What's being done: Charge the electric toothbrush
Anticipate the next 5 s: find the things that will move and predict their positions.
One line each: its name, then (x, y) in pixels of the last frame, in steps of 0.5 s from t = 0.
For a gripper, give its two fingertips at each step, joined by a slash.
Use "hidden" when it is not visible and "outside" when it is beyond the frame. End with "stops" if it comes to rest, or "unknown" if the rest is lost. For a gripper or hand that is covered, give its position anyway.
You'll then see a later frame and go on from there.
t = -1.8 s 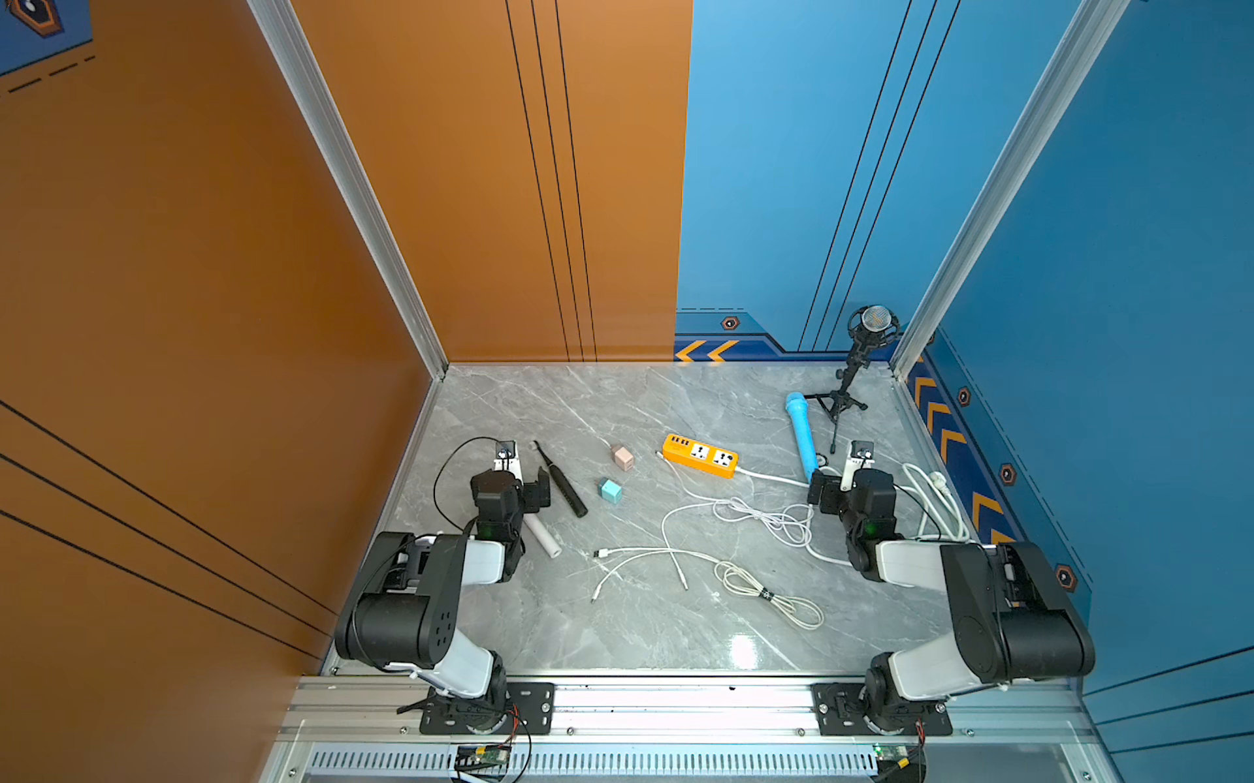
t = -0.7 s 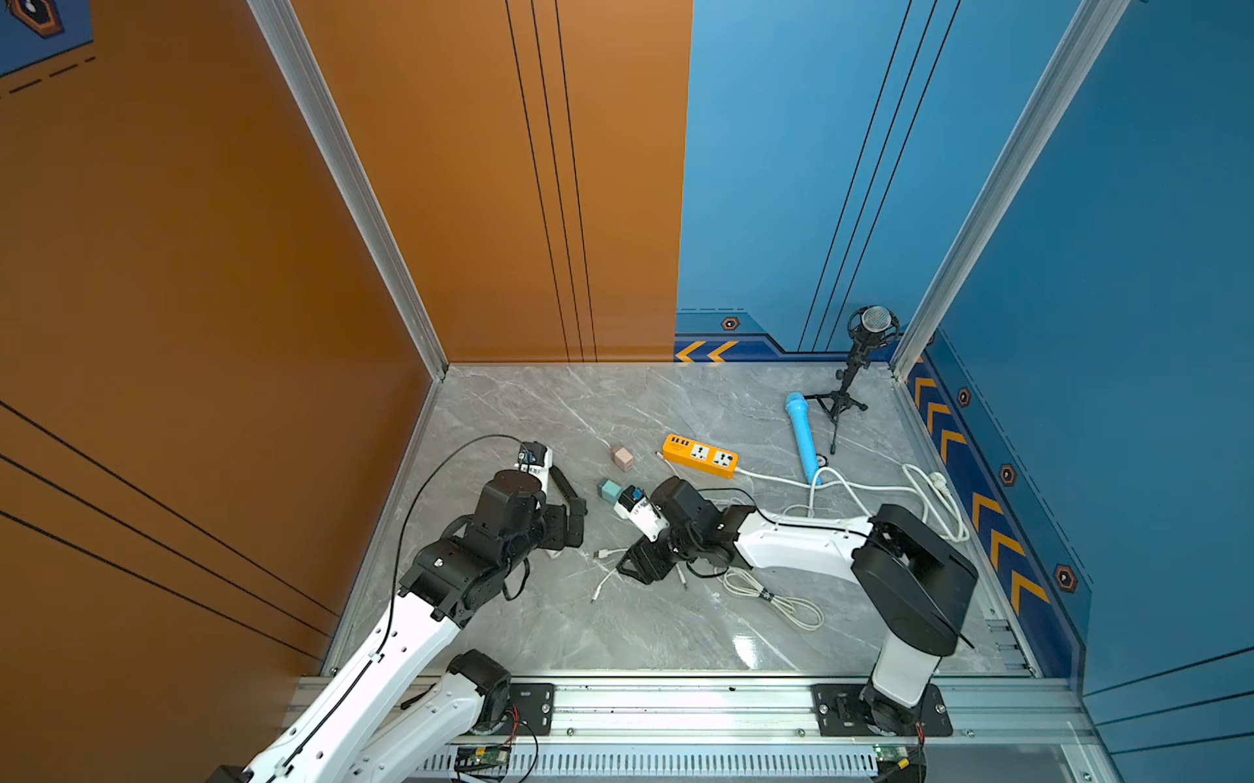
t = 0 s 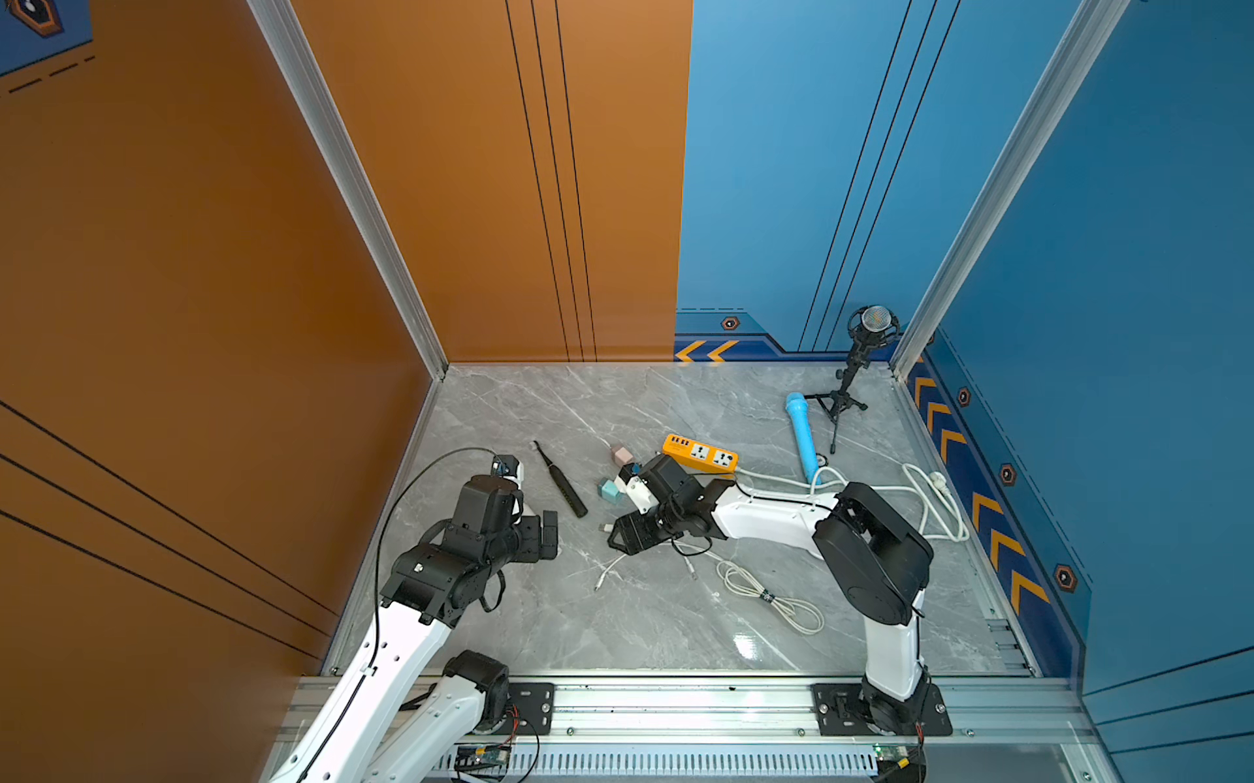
white bundled charging cable: (729, 576) (729, 576) (734, 574) (752, 582) stops
robot's left gripper: (498, 519)/(554, 521) (500, 520)/(555, 522) (511, 521)/(564, 525) (604, 495)/(627, 546) (648, 483)/(648, 517) (658, 472)/(658, 487) (657, 490)/(657, 492) (659, 501)/(660, 503) stops
robot's right gripper: (610, 543)/(635, 532) (609, 541)/(624, 523) (626, 540)/(628, 536) (665, 499)/(665, 498) (679, 503)/(679, 502) (681, 503)/(681, 502) (684, 503)/(689, 494) (681, 503)/(684, 484) (666, 503)/(667, 492) stops

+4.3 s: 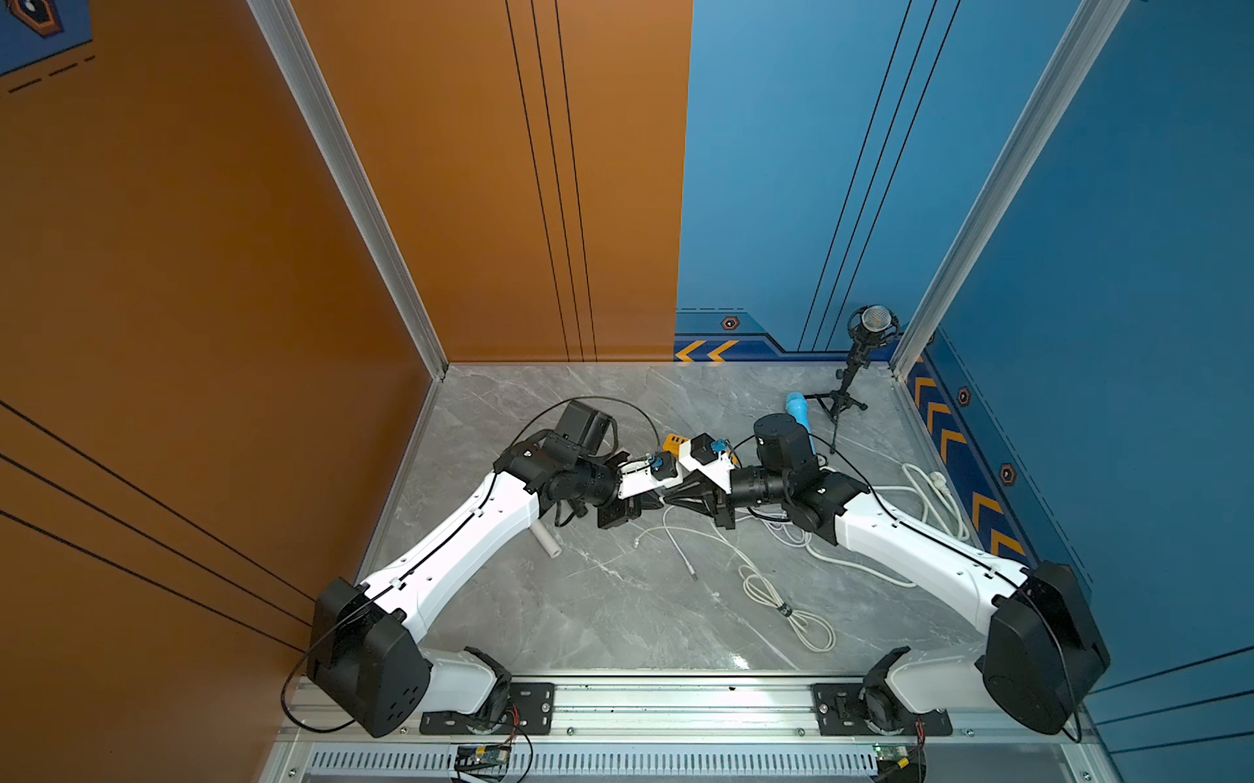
white bundled charging cable: (756, 583) (760, 581) (763, 579) (766, 577) (774, 578) (776, 582) (778, 583) (778, 583) (769, 576) (751, 565) (741, 562)
teal charger cube: hidden hidden hidden hidden hidden (611, 489) (612, 488) (614, 485) (631, 468) (656, 445) (658, 447)
robot's left gripper: (660, 503)/(660, 505) (659, 503)/(659, 505) (659, 503)/(659, 505) (640, 476)/(646, 507) (612, 465)/(614, 501) (613, 477)/(613, 503) (611, 488)/(612, 499) (612, 489)/(613, 501) (633, 441)/(636, 454) (652, 443)/(654, 458) (655, 439)/(657, 455)
robot's right gripper: (665, 499)/(666, 494) (669, 508)/(670, 499) (666, 500)/(667, 495) (690, 466)/(691, 464) (716, 453)/(717, 453) (718, 459)/(720, 459) (719, 462)/(721, 462) (721, 463)/(723, 463) (715, 447)/(717, 447) (689, 445)/(691, 445) (674, 443)/(675, 444)

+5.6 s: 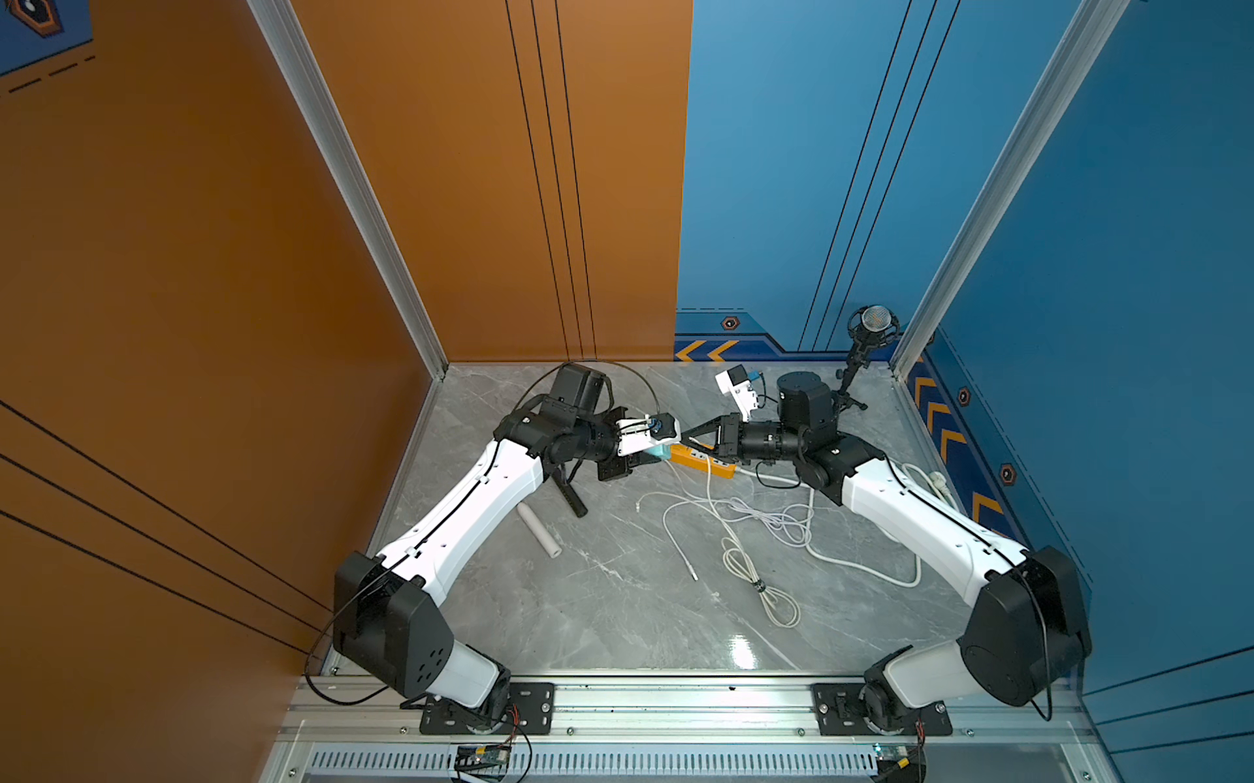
white bundled charging cable: (737, 558) (735, 560) (735, 562) (736, 566) (745, 574) (753, 585) stops
teal charger cube: (658, 450) (657, 451) (656, 452) (661, 460) (668, 468) hidden hidden hidden (637, 513) (637, 513) hidden
robot's left gripper: (656, 443)/(658, 459) (656, 444)/(657, 459) (654, 447)/(656, 462) (657, 451)/(659, 467) (665, 461)/(666, 477) (641, 496)/(642, 511) (635, 506)/(639, 523) (625, 494)/(651, 533) (596, 585)/(615, 600) (621, 590)/(628, 595) (621, 562)/(624, 564)
robot's right gripper: (681, 438)/(682, 439) (676, 444)/(677, 445) (675, 450)/(676, 450) (674, 455)/(675, 456) (677, 466)/(678, 466) (715, 460)/(726, 460) (723, 465)/(736, 465) (728, 463)/(751, 462) (724, 466)/(747, 467) stops

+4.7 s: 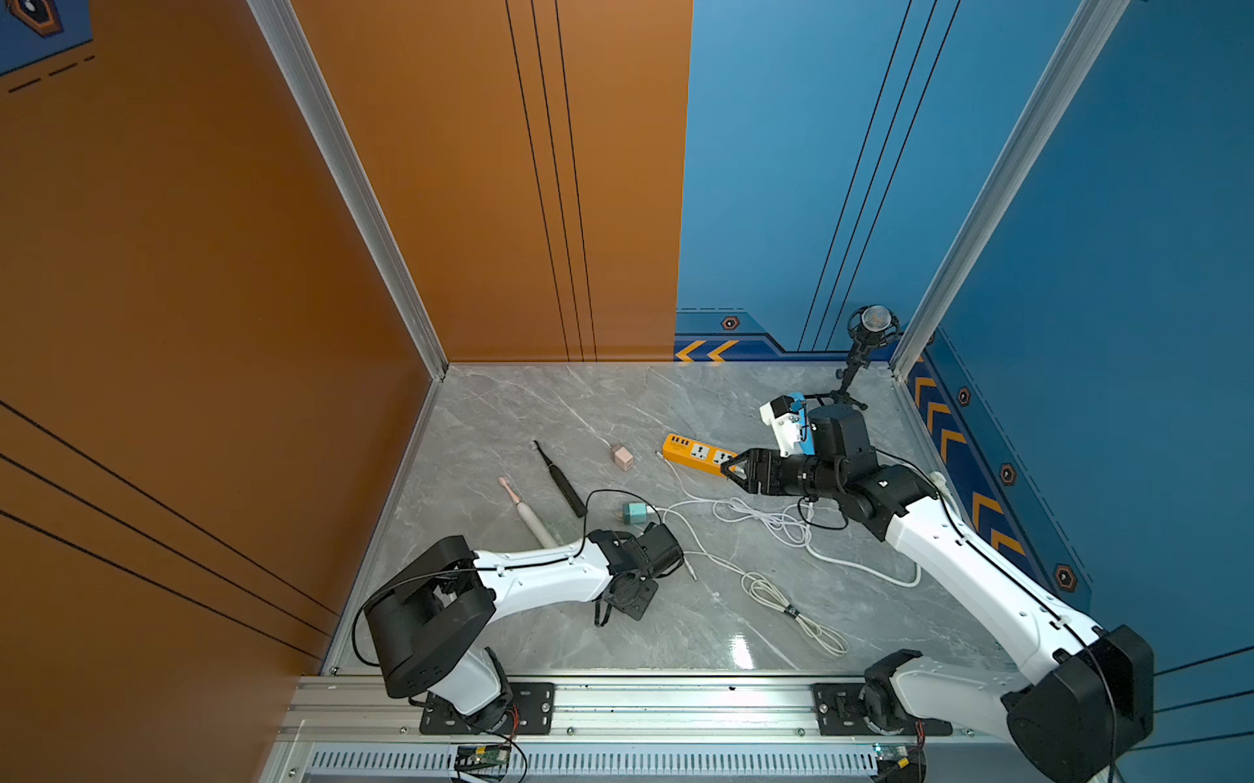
white bundled charging cable: (756, 585) (764, 589) (754, 583) (748, 578) (747, 574) (747, 572) (743, 563) (738, 553) (730, 544) (720, 544) (729, 556)
robot's left gripper: (624, 591)/(626, 593) (648, 495)/(650, 498) (675, 454)/(676, 457) (682, 445)/(684, 449) (635, 391)/(668, 411) (676, 421)/(685, 412) (686, 416)/(688, 414) (688, 404)/(688, 403) (687, 388)/(687, 387) (683, 382)/(683, 381) (585, 421)/(602, 411)
robot's right gripper: (722, 468)/(745, 470) (708, 461)/(727, 466) (687, 455)/(697, 460) (687, 450)/(688, 451) (704, 441)/(705, 440) (696, 442)/(696, 441) (696, 434)/(697, 434) (696, 414)/(701, 414) (690, 401)/(692, 404) (689, 405)/(689, 406) (705, 432)/(706, 432)

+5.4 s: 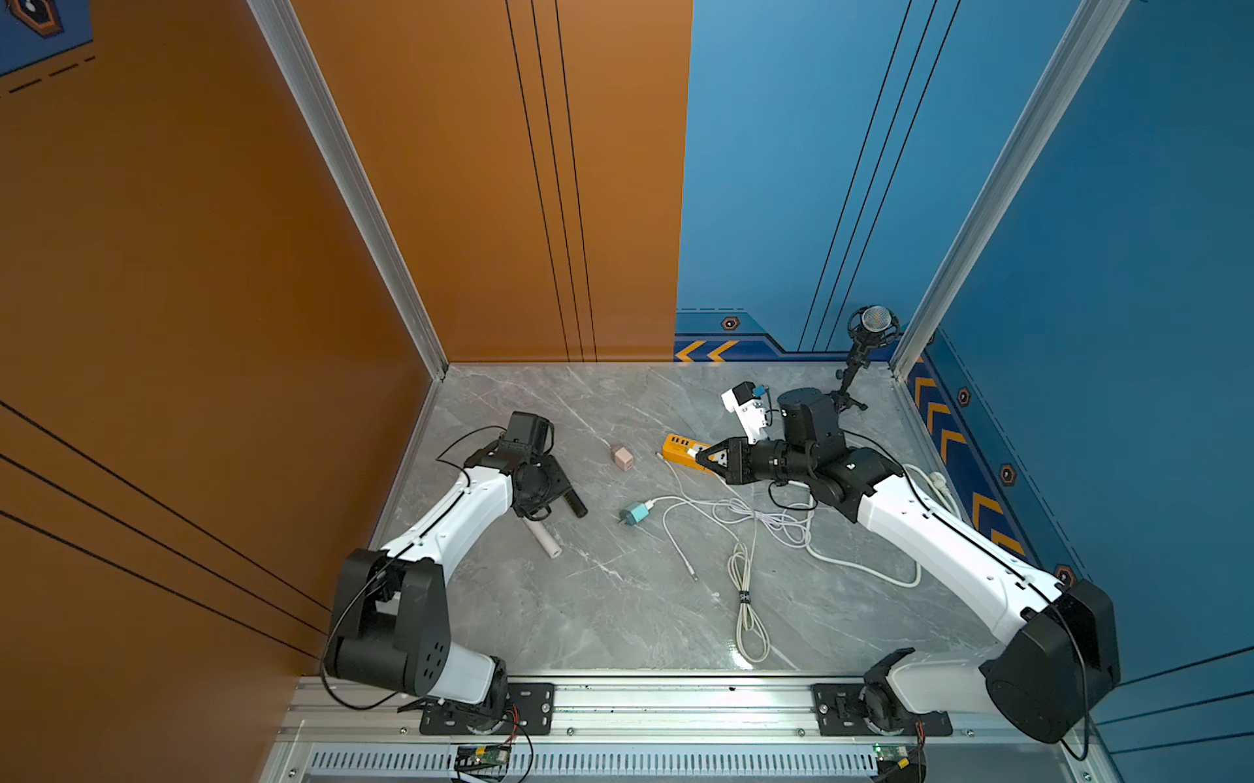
black electric toothbrush: (562, 482) (561, 483) (561, 470) (578, 449) (602, 450) hidden hidden hidden hidden hidden hidden
robot's left gripper: (541, 498)/(563, 484) (559, 499)/(578, 487) (566, 501)/(575, 496) (591, 439)/(599, 431) (622, 465)/(628, 454) stops
robot's right gripper: (698, 458)/(700, 457) (699, 465)/(701, 464) (700, 462)/(701, 462) (679, 475)/(680, 474) (674, 483)/(675, 480) (658, 485)/(659, 482) stops

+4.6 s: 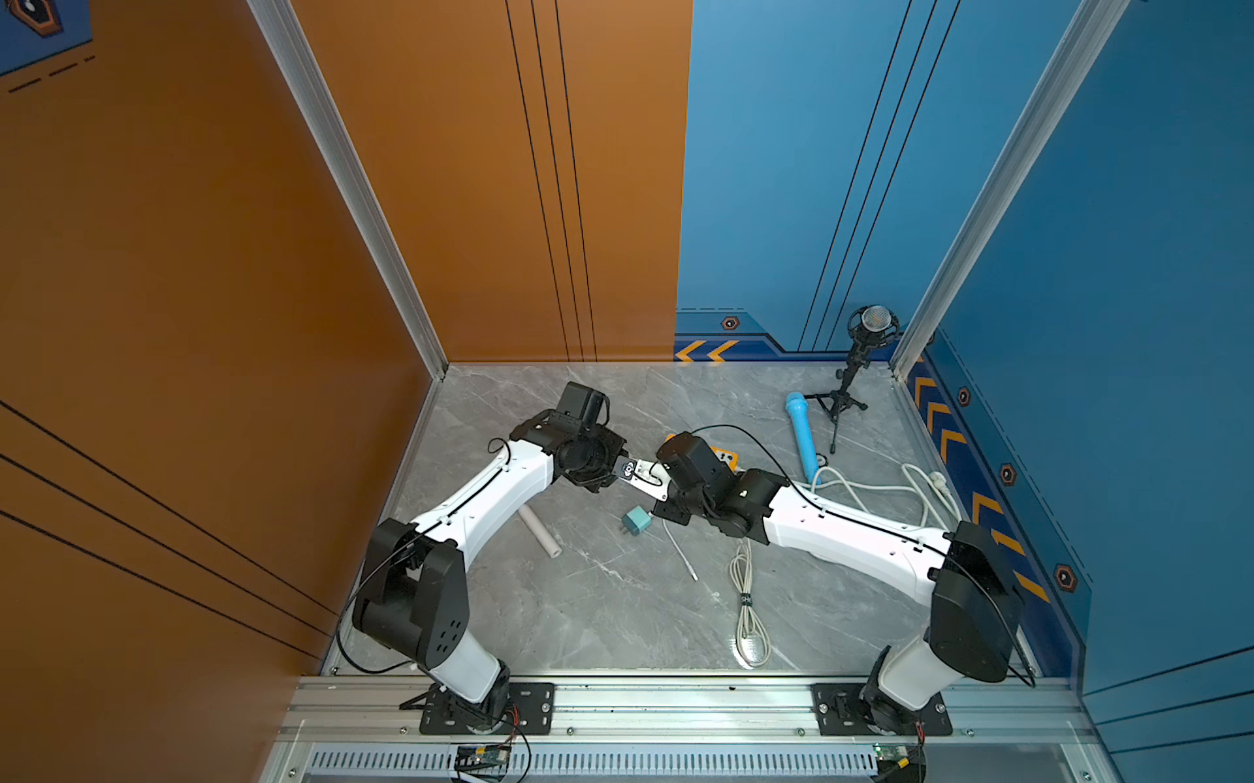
robot's left gripper: (622, 470)/(628, 459) (622, 470)/(628, 459) (621, 469)/(627, 459) (621, 469)/(626, 458) (618, 469)/(624, 458) (618, 469)/(623, 459) (622, 467)/(628, 457) (626, 467)/(633, 457) (636, 458)/(642, 448) (643, 459)/(650, 450) (646, 451)/(653, 442)

